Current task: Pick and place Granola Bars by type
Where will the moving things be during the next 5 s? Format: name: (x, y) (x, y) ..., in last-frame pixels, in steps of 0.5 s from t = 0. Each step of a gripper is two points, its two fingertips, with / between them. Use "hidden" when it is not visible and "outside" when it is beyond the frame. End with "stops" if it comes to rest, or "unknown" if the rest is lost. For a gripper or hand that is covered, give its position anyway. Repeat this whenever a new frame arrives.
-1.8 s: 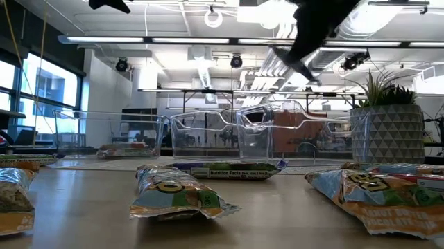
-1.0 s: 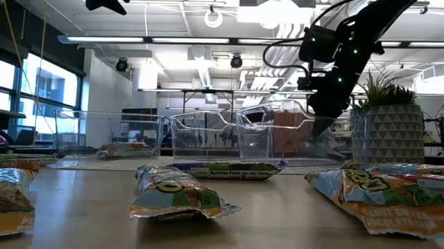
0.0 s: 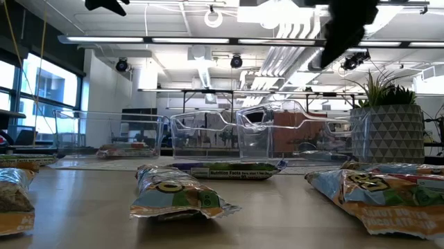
blue and orange Zbar: (397, 171) (397, 171) (397, 171) (397, 171) (397, 171) (394, 167) (395, 168) (355, 117) (299, 96) (248, 116) (216, 135)
robot's left gripper: (126, 16)/(129, 5) (126, 15)/(129, 3) (127, 15)/(130, 3) (126, 15)/(130, 3) (126, 16)/(130, 5) (126, 31)/(130, 21) (132, 30)/(136, 20) (145, 39)/(146, 28) (150, 34)/(150, 21) stops
robot's right gripper: (322, 61)/(321, 67) (416, 122)/(411, 130) (409, 141)/(398, 143) (392, 131)/(384, 135) (397, 139)/(385, 144) (402, 178)/(390, 173) (393, 181)/(388, 178) (380, 138)/(376, 139) (233, 54)/(236, 55) (232, 115)/(234, 115) (237, 132)/(240, 130)

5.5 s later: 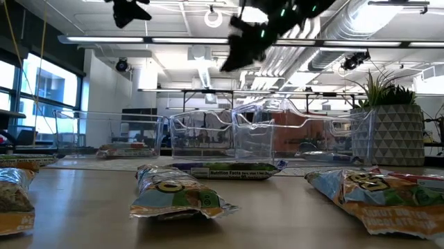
green granola bar: (22, 161) (22, 161) (22, 161) (22, 161) (21, 160) (21, 160) (22, 161) (34, 152) (89, 95) (175, 68) (266, 82)
robot's left gripper: (152, 20)/(150, 5) (89, 47)/(93, 33) (35, 100)/(43, 89) (14, 130)/(22, 123) (9, 161)/(16, 158) (14, 164)/(21, 159) (16, 172)/(20, 171) (37, 162)/(38, 161) (102, 95)/(103, 88) (209, 55)/(212, 49) (270, 79)/(274, 76)
robot's right gripper: (220, 71)/(225, 71) (230, 16)/(232, 22) (229, 12)/(231, 17) (231, 14)/(232, 20) (231, 14)/(232, 20) (232, 16)/(233, 21) (232, 16)/(233, 21) (233, 16)/(234, 23) (235, 9)/(236, 18) (297, 33)/(297, 42) (352, 27)/(351, 34)

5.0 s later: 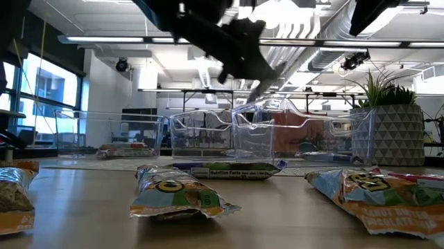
green and blue granola bar: (329, 157) (329, 157) (329, 157) (326, 157) (320, 157) stops
green granola bar: (266, 82) (264, 127) (264, 131) (263, 136) (263, 148) (266, 156) stops
robot's left gripper: (270, 79)/(274, 76) (276, 121)/(280, 119) (272, 124)/(276, 122) (275, 124)/(279, 121) (274, 133)/(281, 130) (276, 46)/(282, 38) outside (199, 8)/outside stops
robot's right gripper: (352, 27)/(351, 34) (355, 15)/(352, 23) (351, 15)/(350, 22) (350, 13)/(348, 21) (346, 9)/(345, 18) (354, 8)/(348, 21) outside/(433, 136) outside/(439, 151) outside/(424, 153) outside outside

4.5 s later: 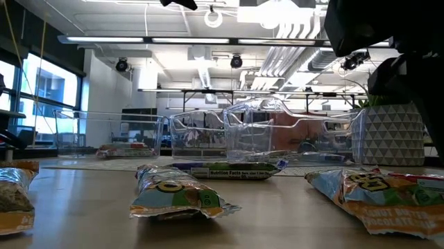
red and blue granola bar: (420, 183) (418, 181) (417, 180) (416, 178) (408, 160) (347, 113) (196, 68) (159, 81) (134, 128) (131, 148) (132, 149)
robot's left gripper: (196, 10)/outside (196, 10)/outside (197, 9)/outside (197, 9)/outside (197, 9)/outside (191, 10)/outside outside outside outside outside (105, 4)/outside
robot's right gripper: outside outside outside outside outside (352, 99)/(349, 103) (173, 46)/(175, 48) (151, 66)/(153, 67) (143, 106)/(146, 106) (140, 89)/(148, 90) (194, 3)/(197, 8)

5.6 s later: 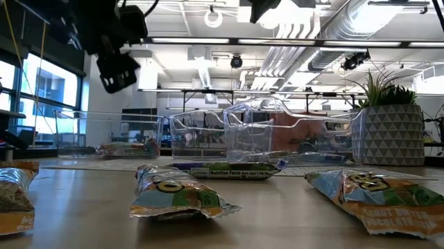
green and purple granola bar: (225, 170) (225, 170) (225, 170) (225, 170) (225, 170) (225, 170) (240, 135) (268, 87) (275, 106) (275, 127) (273, 127)
robot's left gripper: (137, 65)/(129, 37) (153, 114)/(151, 98) (169, 89)/(161, 78) (196, 110)/(185, 100) (221, 158)/(212, 155) (217, 180)/(215, 181) (238, 156)/(239, 154) (263, 62)/(266, 62) (272, 119)/(276, 119) (272, 126)/(275, 126) (266, 126)/(270, 126)
robot's right gripper: (257, 11)/(254, 20) outside/(271, 9) (321, 40)/(314, 56) (333, 104)/(326, 113) (323, 92)/(316, 97) (324, 93)/(317, 97) (327, 94)/(318, 97) (343, 100)/(331, 104) (344, 102)/(332, 106) (337, 102)/(328, 106) (331, 97)/(322, 99)

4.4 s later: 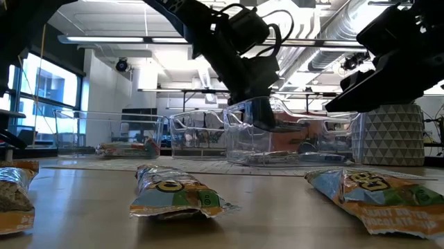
green and purple granola bar: (275, 127) (274, 127) (273, 142) (273, 151) (273, 154) stops
orange peanut butter Zbar: (378, 199) (378, 199) (378, 199) (378, 199) (378, 199) (378, 199) (378, 199) (378, 199) (348, 195) (328, 192) (284, 129)
robot's left gripper: (273, 125)/(276, 125) (266, 126)/(270, 127) (272, 126)/(276, 125) (276, 112)/(283, 107) (231, 40)/(234, 29) (185, 25)/(185, 12) (176, 29)/(176, 16) stops
robot's right gripper: (339, 102)/(329, 106) (330, 99)/(322, 101) (336, 96)/(325, 99) (335, 79)/(322, 84) (300, 78)/(285, 81) (264, 63)/(251, 64) (279, 41)/(258, 48) (342, 82)/(286, 86) (399, 197)/(308, 176) (365, 209)/(300, 193) (325, 184)/(308, 183)

